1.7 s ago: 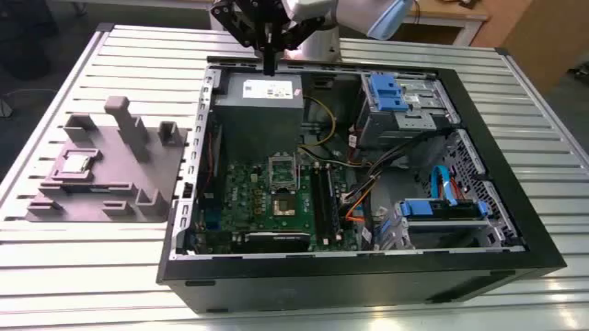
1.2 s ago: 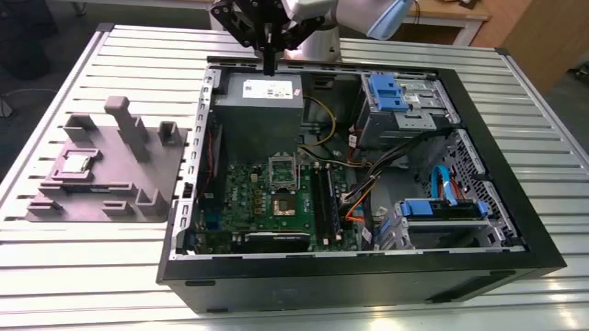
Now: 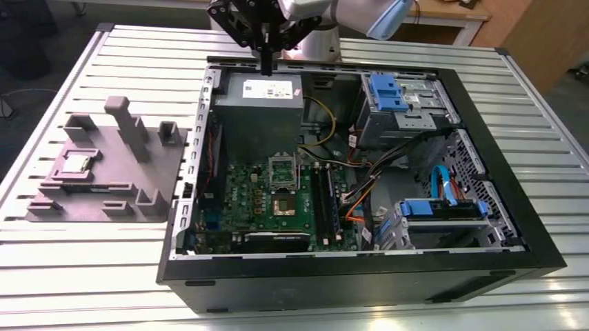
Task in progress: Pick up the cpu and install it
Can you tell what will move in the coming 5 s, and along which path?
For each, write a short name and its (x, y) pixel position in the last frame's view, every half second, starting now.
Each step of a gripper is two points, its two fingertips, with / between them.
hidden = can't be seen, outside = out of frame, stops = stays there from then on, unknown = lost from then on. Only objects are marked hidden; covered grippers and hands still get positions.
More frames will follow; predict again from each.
gripper: (268, 74)/(268, 74) (264, 75)/(264, 75) (262, 75)/(262, 75) (261, 75)/(260, 75) (259, 75)/(258, 75) (257, 75)/(256, 75) (255, 75)/(255, 75) stops

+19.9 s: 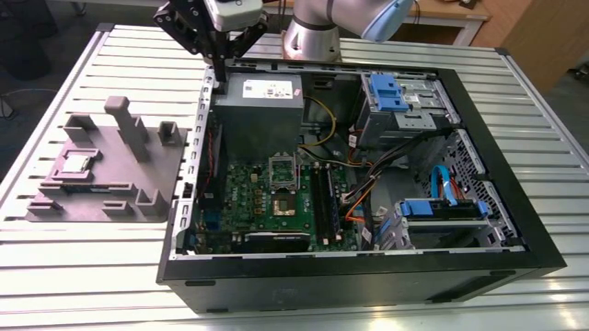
gripper: (224, 82)/(224, 82) (223, 82)/(223, 82) (223, 82)/(222, 82) (222, 82)/(221, 82) (221, 83)/(221, 83) (220, 83)/(220, 83) (218, 83)/(218, 83) (216, 83)/(215, 83) (210, 85)/(210, 85) stops

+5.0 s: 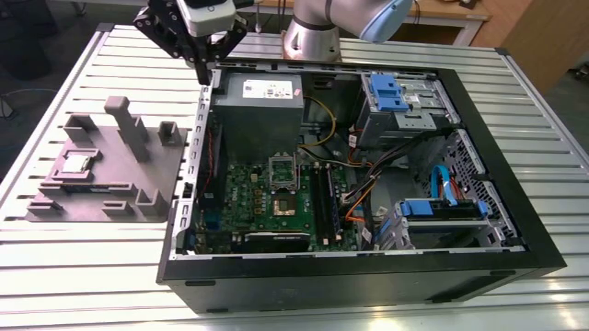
gripper: (208, 85)/(207, 85) (207, 85)/(207, 85) (206, 85)/(206, 85) (204, 85)/(204, 85) (204, 85)/(203, 85) (203, 85)/(203, 85) (202, 85)/(202, 85) (202, 85)/(202, 85) (200, 85)/(199, 85) (195, 85)/(195, 85) (193, 85)/(193, 85)

